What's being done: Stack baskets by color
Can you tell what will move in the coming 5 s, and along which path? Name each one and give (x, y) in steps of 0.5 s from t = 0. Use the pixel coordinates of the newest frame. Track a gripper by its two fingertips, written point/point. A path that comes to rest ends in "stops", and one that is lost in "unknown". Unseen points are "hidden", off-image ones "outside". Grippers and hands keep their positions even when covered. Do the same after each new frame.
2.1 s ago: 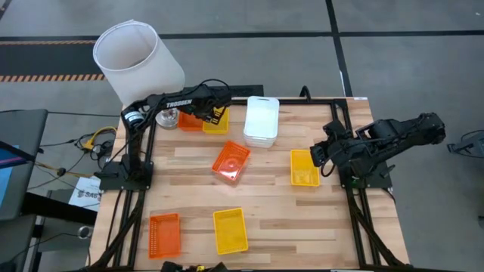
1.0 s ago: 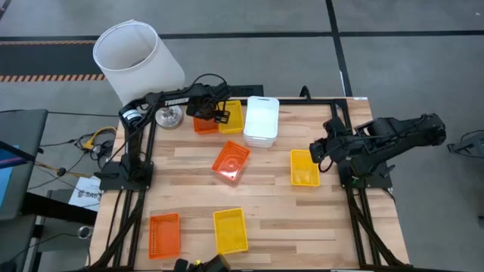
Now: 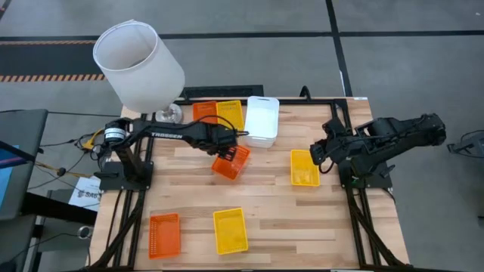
orange basket: (231, 160) (231, 160) (229, 152) (222, 129) (211, 118) (206, 113) (206, 112) (208, 113) (211, 114) stops
robot's left gripper: (214, 147)/(223, 150) (216, 154)/(223, 156) (223, 152)/(223, 152) (203, 120)/(203, 120) (199, 112)/(199, 112) (196, 108)/(196, 108) (197, 106)/(197, 106) (198, 109)/(198, 109) (200, 111)/(201, 111) (202, 110)/(211, 111) (204, 109)/(207, 110)

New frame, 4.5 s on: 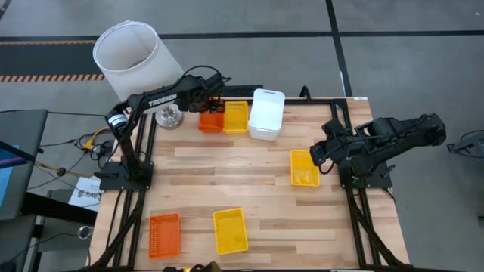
robot's left gripper: (202, 110)/(211, 111) (204, 109)/(207, 110) (201, 116)/(201, 116) (218, 114)/(218, 114) (244, 121)/(244, 121) (248, 124)/(248, 124) (254, 129)/(254, 129) (257, 138)/(257, 138) (248, 171)/(254, 175) (216, 205)/(226, 208) (212, 224)/(222, 225)
robot's right gripper: (309, 148)/(314, 145) (309, 148)/(314, 146) (309, 148)/(314, 146) (309, 148)/(314, 146) (307, 151)/(312, 148) (306, 154)/(311, 151) (306, 154)/(311, 151) (313, 158)/(319, 156) (318, 180)/(323, 177) (321, 186)/(326, 182) (321, 186)/(326, 182)

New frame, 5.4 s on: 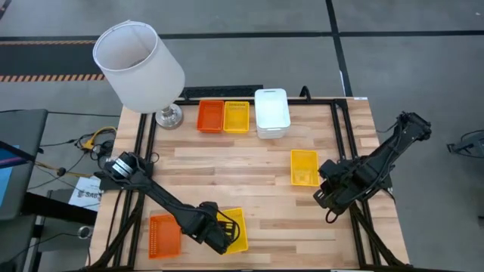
yellow basket: (231, 230) (232, 233) (241, 202) (242, 138) (240, 120) (239, 115) (240, 113) (242, 116) stops
robot's left gripper: (211, 229)/(221, 230) (218, 232)/(220, 232) (228, 206)/(228, 206) (231, 132)/(231, 132) (221, 102)/(221, 102) (225, 105)/(225, 105) (231, 111)/(231, 111) (231, 113)/(234, 113) (230, 115)/(238, 114) (246, 124)/(253, 125) (232, 147)/(239, 152)
robot's right gripper: (321, 186)/(326, 182) (321, 186)/(326, 182) (321, 186)/(326, 181) (318, 181)/(323, 177) (315, 177)/(320, 173) (313, 176)/(319, 172) (313, 176)/(319, 173) (313, 176)/(319, 173) (313, 176)/(318, 173) (310, 175)/(315, 171) (295, 172)/(299, 167)

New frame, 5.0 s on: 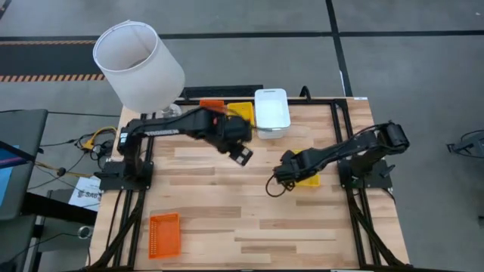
yellow basket: (305, 168) (269, 181) (269, 181) (269, 181) (284, 182) (288, 181) (288, 181) (283, 183) (278, 184) (274, 184) (271, 184)
robot's left gripper: (232, 147)/(239, 152) (224, 154)/(232, 159) (226, 166)/(234, 170) (251, 174)/(258, 175) (254, 179)/(261, 179) (261, 180)/(268, 180) (262, 182)/(268, 182) (258, 182)/(264, 183) (260, 180)/(266, 180) (259, 178)/(266, 178) (254, 177)/(258, 178)
robot's right gripper: (295, 172)/(299, 167) (258, 188)/(261, 183) (292, 164)/(296, 160) (307, 155)/(311, 152) (308, 157)/(312, 153) (305, 160)/(309, 156) (308, 181)/(312, 178) (288, 186)/(291, 182) (291, 189)/(294, 186) (284, 190)/(287, 187) (283, 190)/(286, 186)

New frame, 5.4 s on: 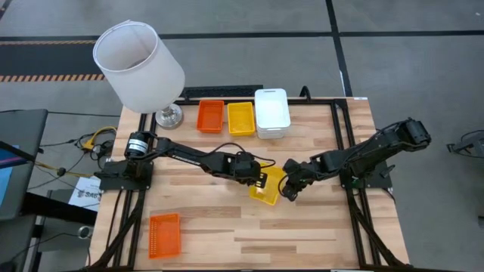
yellow basket: (268, 184) (267, 183) (266, 183) (262, 169) (250, 130) (242, 109) (243, 115) stops
robot's left gripper: (255, 177)/(256, 177) (253, 179)/(258, 181) (256, 180)/(256, 180) (250, 171)/(250, 171) (240, 122)/(240, 122) (229, 110)/(229, 110) (232, 115)/(232, 115) (231, 117)/(236, 117) (227, 132)/(236, 137) (201, 199)/(210, 207) (159, 234)/(171, 238)
robot's right gripper: (283, 190)/(286, 186) (280, 190)/(283, 187) (280, 190)/(283, 187) (287, 189)/(290, 186) (291, 178)/(294, 176) (289, 175)/(293, 173) (289, 174)/(292, 172) (289, 175)/(292, 173) (289, 176)/(292, 174) (290, 179)/(293, 176) (290, 180)/(293, 177)

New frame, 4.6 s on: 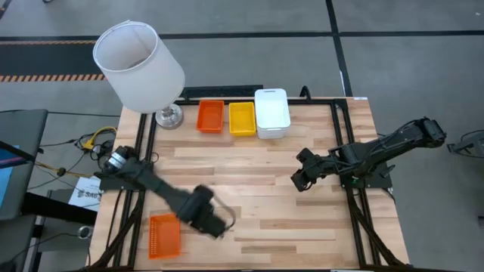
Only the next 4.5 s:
orange basket: (165, 236) (165, 236) (165, 236) (167, 236) (176, 227) (192, 178) (207, 129) (211, 119) (213, 119) (215, 121)
robot's left gripper: (192, 208)/(202, 215) (155, 236)/(167, 239) (147, 239)/(159, 240) (150, 236)/(159, 237) (170, 232)/(170, 232) (204, 168)/(204, 168) (201, 121)/(201, 121) (198, 109)/(198, 109) (204, 116)/(205, 116) (203, 117)/(209, 118)
robot's right gripper: (290, 179)/(293, 176) (290, 180)/(293, 177) (290, 180)/(293, 177) (291, 181)/(293, 178) (291, 182)/(293, 179) (290, 181)/(293, 178) (289, 176)/(292, 173) (288, 170)/(291, 168) stops

